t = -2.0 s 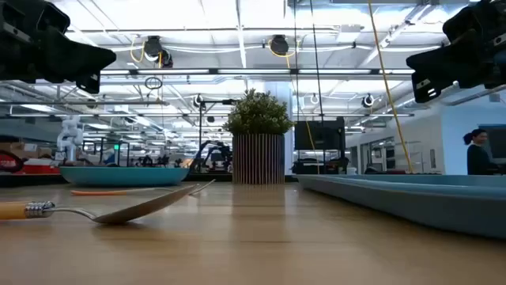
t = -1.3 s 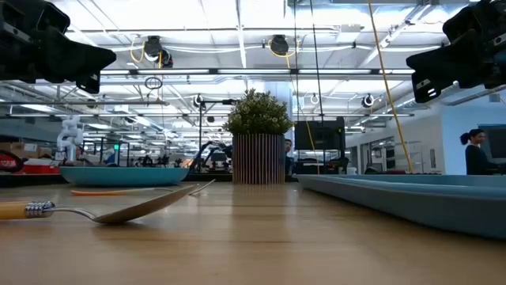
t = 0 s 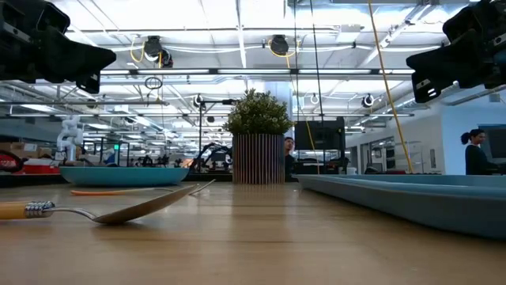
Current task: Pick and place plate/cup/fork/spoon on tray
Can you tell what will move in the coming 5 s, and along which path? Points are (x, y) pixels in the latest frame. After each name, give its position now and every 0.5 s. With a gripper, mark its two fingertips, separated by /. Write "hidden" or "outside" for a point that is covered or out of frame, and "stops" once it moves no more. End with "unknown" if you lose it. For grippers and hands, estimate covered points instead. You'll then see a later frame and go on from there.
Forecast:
teal plate: (124, 176) (124, 176) (124, 176) (124, 176) (124, 176) (124, 176) (124, 176) (124, 176) (127, 168) (133, 151) (175, 104)
robot's left gripper: (114, 57)/(112, 55) (114, 57)/(112, 55) (125, 40)/(123, 38) (128, 58)/(127, 56) (140, 63)/(140, 62) (153, 110)/(154, 111) (150, 147)/(153, 151) (145, 173)/(146, 179) (148, 176)/(148, 177) (142, 143)/(142, 144) (176, 87)/(176, 87)
robot's right gripper: (415, 70)/(415, 70) (415, 70)/(415, 70) (412, 42)/(412, 42) (416, 8)/(416, 8) (406, 17)/(405, 17) (391, 73)/(387, 79) (393, 74)/(386, 84) (393, 74)/(386, 84) (393, 76)/(386, 86) (390, 78)/(386, 87) (385, 85)/(387, 92)

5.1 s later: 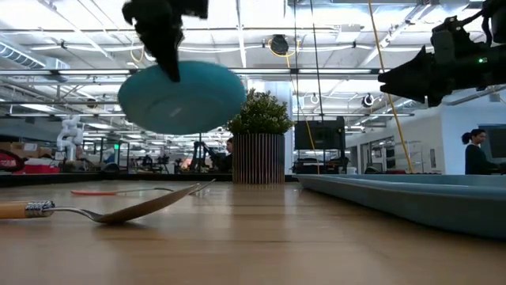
teal plate: (182, 97) (255, 88) (300, 84) (345, 80) (383, 99) (410, 131) (425, 139) (427, 159) (429, 176) stops
robot's left gripper: (180, 82)/(179, 82) (249, 76)/(249, 76) (298, 55)/(298, 55) (335, 73)/(335, 73) (386, 101)/(387, 101) (414, 138)/(414, 138) (425, 133)/(427, 134) (416, 134)/(425, 137) (368, 111)/(373, 116) (258, 37)/(257, 31) (192, 29)/(189, 20)
robot's right gripper: (385, 85)/(387, 92) (385, 83)/(391, 92) (389, 18)/(396, 26) outside outside (366, 1)/(377, 4) (364, 4)/(376, 7) (364, 9)/(376, 11) (366, 20)/(376, 21) (361, 30)/(368, 34) (360, 28)/(368, 31)

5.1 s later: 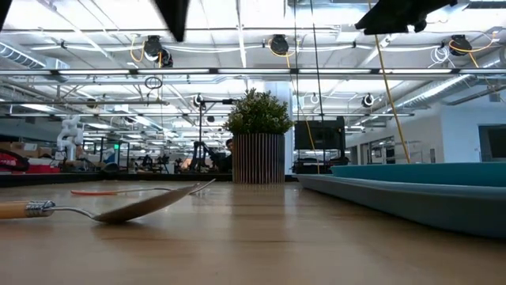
spoon with yellow handle: (70, 209) (70, 209) (70, 209) (70, 209) (71, 208) (89, 206) (163, 170) (291, 85) (349, 29) (419, 48) (452, 113)
robot's left gripper: (176, 44)/(169, 37) (126, 111)/(111, 110) (57, 102)/(20, 89) (46, 156)/(10, 155) (25, 215)/outside (31, 223)/(21, 226) (108, 173)/(103, 172) (287, 97)/(289, 93) (349, 37)/(353, 32) (424, 50)/(430, 46) (444, 104)/(451, 101)
robot's right gripper: (359, 27)/(367, 32) (359, 35)/(365, 43) (362, 37)/(367, 46) (362, 46)/(368, 55) (364, 46)/(369, 55) (364, 46)/(369, 55) (365, 43)/(370, 53) (371, 33)/(375, 44) (378, 29)/(382, 40) (380, 25)/(384, 37) (384, 28)/(387, 40)

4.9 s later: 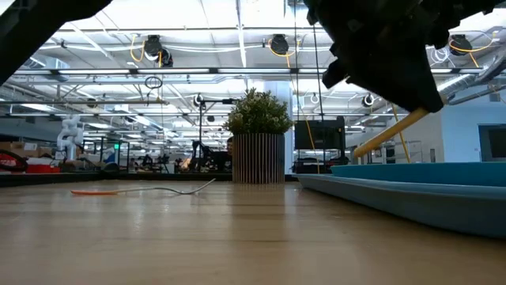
spoon with yellow handle: (436, 104) (496, 138) (485, 137) hidden hidden hidden hidden hidden hidden hidden hidden
robot's left gripper: (430, 109)/(436, 107) (503, 127)/outside (479, 130)/(488, 128) (470, 151)/(485, 150) (473, 178)/(490, 178) (482, 176)/(501, 177) (485, 188)/(504, 190) (498, 185)/outside (504, 197)/outside outside (493, 193)/outside

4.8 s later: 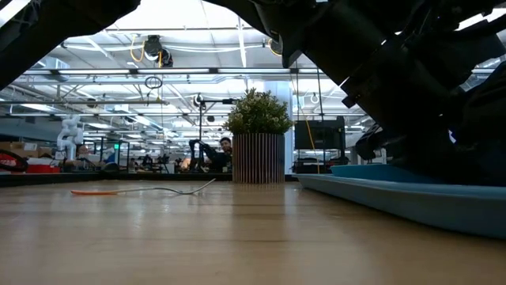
fork with orange handle: (143, 189) (143, 189) (143, 189) (143, 189) (143, 189) (143, 189) (143, 189) (143, 190) (170, 156) (240, 44) (364, 34)
robot's left gripper: (499, 193)/outside (493, 181)/outside (409, 95)/(440, 86) (241, 132)/(240, 137) (179, 135)/(183, 132) (138, 178)/(139, 180) (146, 183)/(147, 185) (147, 199)/(145, 202) (165, 177)/(165, 177) (254, 44)/(254, 44) (378, 9)/(378, 9)
robot's right gripper: (383, 33)/(386, 44) (383, 32)/(386, 44) (383, 33)/(386, 44) (385, 31)/(386, 44) (386, 33)/(387, 47) (381, 30)/(382, 44) (382, 31)/(382, 45) (382, 32)/(383, 45) (382, 32)/(383, 45) (383, 34)/(383, 47) (393, 25)/(391, 41)

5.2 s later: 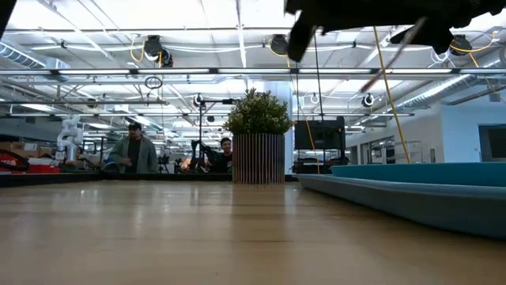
fork with orange handle: (414, 31) (492, 32) (502, 89) (503, 114) (504, 136) hidden hidden hidden hidden hidden hidden
robot's left gripper: (439, 8)/(439, 7) outside outside outside outside outside outside outside outside outside outside
robot's right gripper: (394, 22)/(392, 39) (403, 20)/(398, 40) (399, 25)/(396, 43) (398, 27)/(396, 44) (401, 33)/(399, 50) (402, 36)/(401, 53) stops

